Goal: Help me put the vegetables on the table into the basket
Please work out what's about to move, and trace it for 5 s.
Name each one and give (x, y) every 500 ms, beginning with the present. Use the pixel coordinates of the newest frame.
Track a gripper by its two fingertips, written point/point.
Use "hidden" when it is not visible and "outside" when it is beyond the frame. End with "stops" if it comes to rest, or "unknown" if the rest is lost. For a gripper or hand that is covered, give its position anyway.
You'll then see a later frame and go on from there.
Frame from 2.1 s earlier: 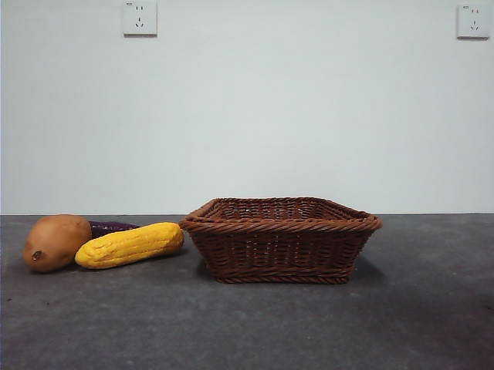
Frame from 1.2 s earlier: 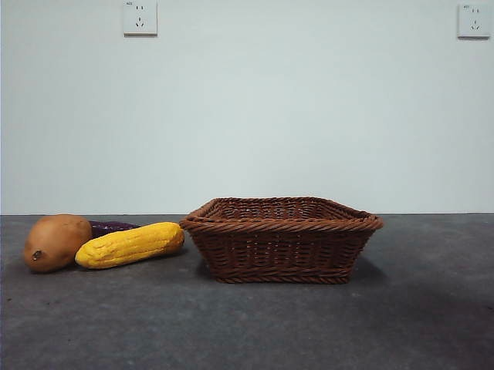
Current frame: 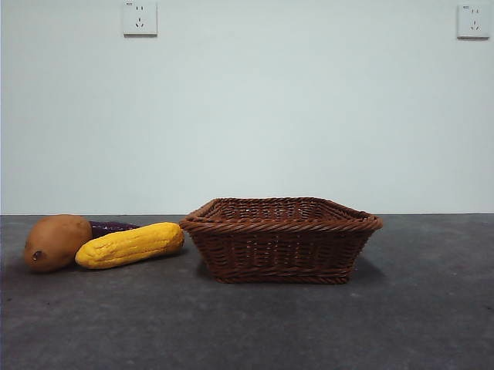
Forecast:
brown wicker basket: (281, 239) (281, 239) (281, 239) (281, 239) (281, 239) (281, 239) (284, 239) (297, 238) (330, 112) (357, 54) (358, 56)
left gripper: outside outside outside outside outside outside outside outside outside (101, 110)/(141, 95) (128, 192)/(167, 187)
right gripper: outside outside outside outside (348, 99)/(406, 136) (314, 191)/(366, 211) (321, 217)/(352, 225) (325, 217)/(334, 219) (354, 88)/(362, 88) (383, 26)/(391, 26) (382, 29)/(390, 29)

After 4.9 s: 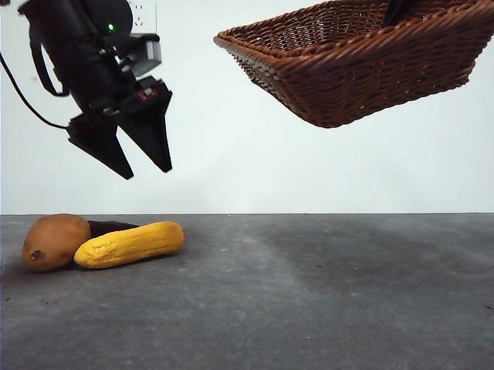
brown wicker basket: (357, 55) (358, 56) (359, 58) (368, 63) (361, 103) (329, 131) (317, 127) (317, 128) (324, 133) (338, 138) (342, 139)
yellow corn cob: (130, 245) (130, 245) (129, 245) (129, 182) (128, 85) (323, 99) (324, 109) (332, 123) (346, 130) (365, 135) (369, 137)
left gripper: (130, 177)/(168, 170) (125, 227)/(165, 228) (129, 240)/(157, 244) (129, 177)/(152, 181) (123, 80)/(153, 80) (316, 97)/(350, 97) (309, 110)/(351, 108) (245, 51)/(271, 54) (122, 87)/(164, 89) (36, 194)/(102, 193) (31, 242)/(91, 245)
right gripper: (382, 29)/(390, 29) (383, 29)/(390, 29) (385, 31)/(392, 31) (394, 36)/(402, 36) (382, 77)/(390, 76) (348, 107)/(356, 106) (337, 101)/(345, 100) (335, 101)/(343, 101) (340, 105)/(348, 104) (352, 107)/(360, 106) (355, 106)/(363, 106)

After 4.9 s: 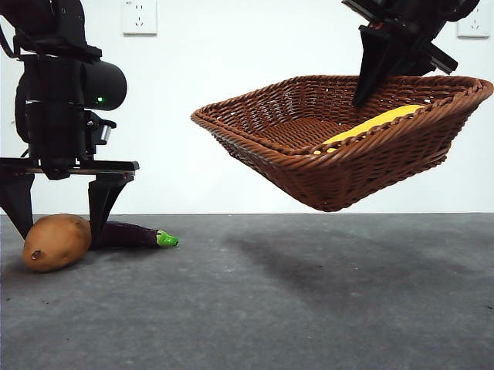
brown wicker basket: (342, 139) (341, 138) (324, 133) (308, 131) (305, 130) (309, 133) (323, 128) (335, 123) (332, 121) (341, 121) (315, 91)
yellow corn cob: (369, 137) (368, 137) (346, 130) (327, 127) (324, 127) (333, 129) (347, 125) (360, 122) (357, 122) hidden hidden
brown potato: (57, 243) (54, 237) (139, 40) (241, 91) (267, 115) (276, 118) (293, 110) (306, 103) (304, 103) (315, 101) hidden
purple eggplant: (112, 236) (112, 236) (112, 236) (112, 236) (112, 236) (112, 236) (112, 236) (112, 236) (111, 235) (102, 83) (155, 11)
left gripper: (29, 243)/(94, 246) (37, 239)/(81, 244) outside (251, 110)/(281, 115) (245, 115)/(295, 119) (146, 47)/(182, 43) (113, 132)/(131, 132) (97, 230)/(101, 237) (94, 238)/(97, 244) (82, 79)/(88, 86) outside
right gripper: (355, 106)/(363, 106) (354, 106)/(362, 106) (341, 104)/(349, 104) (326, 102)/(333, 101) (322, 102)/(330, 101) (325, 102)/(332, 102) (338, 99)/(345, 99) (348, 96)/(356, 96) (346, 95)/(354, 94) (356, 92)/(364, 92) outside

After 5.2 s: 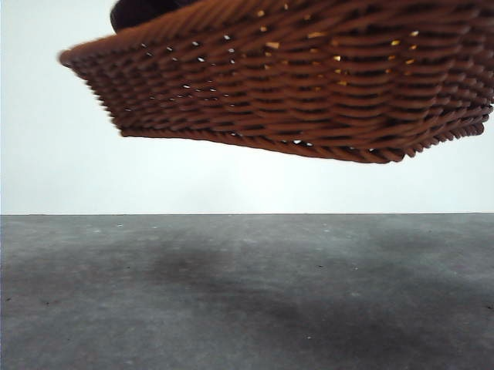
brown wicker basket: (297, 73) (284, 92) (274, 112) (264, 104) (291, 102) (413, 136) (424, 232) (425, 245) stops
brown potato: hidden (308, 48) (270, 76) (241, 70) (253, 74) (391, 118) (407, 215) (410, 226) stops
purple eggplant: (189, 11) hidden hidden hidden hidden hidden (382, 217) (387, 225) stops
right gripper: outside outside (303, 76)/(312, 76) (297, 73)/(307, 73) (319, 74)/(326, 75) (452, 108)/(460, 110) (464, 211)/(472, 213) (465, 226)/(472, 229) (451, 166)/(489, 187) outside outside

